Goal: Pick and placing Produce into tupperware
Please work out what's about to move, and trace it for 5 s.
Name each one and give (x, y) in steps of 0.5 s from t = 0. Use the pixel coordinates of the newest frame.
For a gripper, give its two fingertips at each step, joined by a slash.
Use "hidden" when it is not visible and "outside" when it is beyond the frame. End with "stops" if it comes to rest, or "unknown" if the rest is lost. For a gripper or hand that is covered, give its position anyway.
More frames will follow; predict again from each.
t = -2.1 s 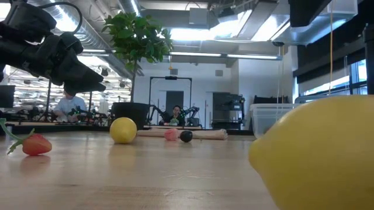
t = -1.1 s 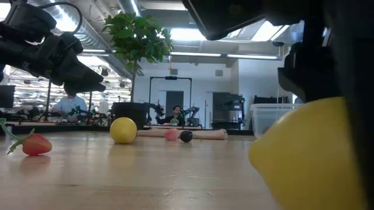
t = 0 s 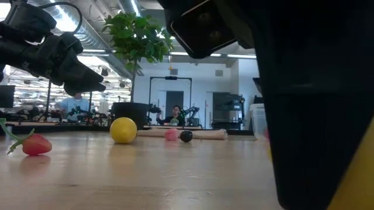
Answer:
yellow lemon: (345, 163) (349, 163) (358, 162) (361, 162) (362, 162) (326, 162) (301, 162) (290, 161) (295, 147) (296, 101) (292, 93)
robot's right gripper: outside outside outside outside outside outside outside/(343, 201) (268, 177)/(295, 193) outside (250, 51)/(270, 82) (256, 21)/(269, 28)

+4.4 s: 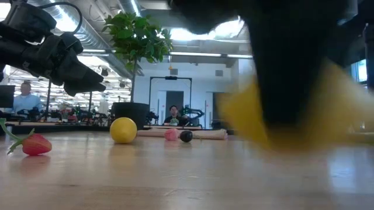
yellow lemon: (297, 103) (293, 95) (290, 87) (290, 105) (291, 126) (291, 130) stops
blackberry: (186, 136) (186, 136) (186, 136) (186, 136) (186, 136) (186, 136) (186, 136) (186, 136) (187, 136) (194, 127) (236, 86)
robot's right gripper: (272, 106)/(289, 135) (259, 21)/(273, 28) (281, 67)/(293, 67) (280, 116)/(293, 116) (269, 103)/(281, 103) (209, 45)/(217, 54) (191, 102)/(193, 103) (183, 119)/(183, 120) (185, 142)/(184, 140) (187, 142)/(187, 141) (231, 90)/(235, 92)

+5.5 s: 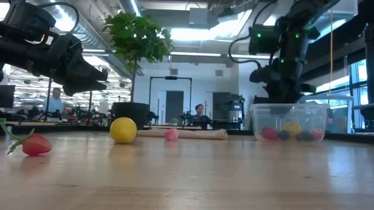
blackberry: (276, 111) (275, 129) (277, 134) stops
pink raspberry: (171, 135) (171, 135) (171, 135) (171, 135) (171, 135) (171, 135) (171, 135) (171, 135) (173, 134) (178, 103) (185, 70)
robot's left gripper: (106, 88)/(107, 80) (106, 88)/(107, 80) (107, 88)/(108, 79) (116, 69)/(115, 57) (151, 87)/(152, 83) (181, 115)/(183, 115) (172, 131)/(175, 134) (169, 135)/(172, 138) (171, 140)/(173, 142) (179, 107)/(180, 107) (191, 52)/(193, 51)
robot's right gripper: (273, 116)/(279, 117) (274, 119)/(283, 120) (247, 79)/(258, 85) (204, 23)/(210, 37) (210, 45)/(217, 59) (219, 58)/(225, 70) (222, 62)/(228, 72) (222, 62)/(227, 72) (221, 61)/(227, 72) (216, 54)/(226, 70) (200, 31)/(208, 50)

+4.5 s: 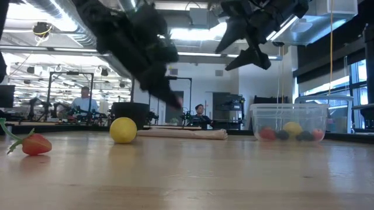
pink raspberry: (178, 103) (185, 70) (192, 37) (193, 37) (194, 37) (222, 68) (258, 101) (271, 108) (270, 126) stops
robot's left gripper: (179, 107)/(180, 107) (191, 52)/(193, 51) (196, 39)/(197, 39) (196, 37)/(198, 37) (196, 38)/(198, 37) (192, 48)/(195, 48) (184, 64)/(186, 64) (183, 65)/(186, 65) (183, 65)/(187, 64) (165, 87)/(160, 85) (139, 101)/(113, 104)
robot's right gripper: (216, 54)/(226, 70) (200, 31)/(208, 50) (195, 29)/(203, 47) (186, 27)/(193, 47) (188, 34)/(190, 40) (206, 69)/(209, 73) (253, 103)/(257, 105) (265, 107)/(271, 108) (261, 106)/(276, 109) (259, 105)/(272, 109) (254, 104)/(266, 108)

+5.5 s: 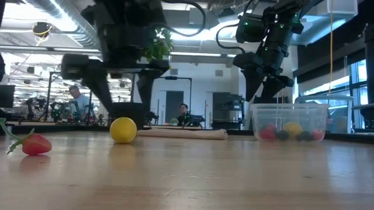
yellow lemon: (123, 130) (123, 130) (116, 130) (125, 128) (142, 114) (173, 81) (193, 59) (195, 56) (198, 52) (201, 48) (202, 46)
robot's left gripper: (146, 112)/(115, 116) (140, 122)/(105, 125) (136, 138)/(104, 142) (135, 138)/(111, 141) (156, 116)/(141, 120) (189, 71)/(189, 72) (194, 64)/(196, 64) (198, 58)/(202, 59) (199, 55)/(203, 55) (202, 51)/(207, 51) (204, 49)/(208, 48)
robot's right gripper: (248, 101)/(260, 106) (247, 101)/(259, 106) (247, 101)/(259, 106) (247, 101)/(259, 106) (227, 79)/(238, 94) (200, 46)/(205, 64) (198, 50)/(204, 66) (193, 40)/(198, 56) (195, 45)/(201, 61) (194, 43)/(200, 59) (193, 42)/(199, 59)

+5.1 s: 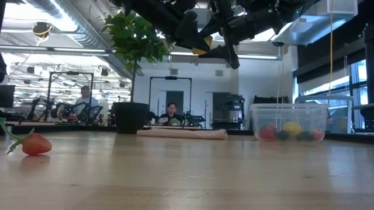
yellow lemon: (292, 130) (292, 130) (292, 130) (292, 130) (297, 130) (300, 130) stops
yellow lemon: (202, 46) (202, 45) (216, 62) (254, 83) (278, 115) (279, 130) stops
strawberry with green stem: (34, 143) (34, 143) (34, 143) (34, 143) (34, 143) (34, 143) (34, 143) (34, 143) (34, 143) (38, 143) (50, 143)
robot's left gripper: (204, 48)/(209, 48) (204, 48)/(209, 47) (202, 50)/(207, 50) (192, 62)/(196, 64) (181, 72)/(183, 73) (138, 85)/(131, 76) (86, 88)/(67, 77) (83, 106)/(66, 101) (52, 122)/(29, 118) (47, 149)/(24, 152) (56, 149)/(46, 150)
robot's right gripper: (193, 43)/(199, 58) (193, 43)/(198, 57) (197, 52)/(203, 65) (255, 91)/(264, 98) (268, 99)/(281, 102) (268, 99)/(280, 102) (263, 97)/(275, 101) stops

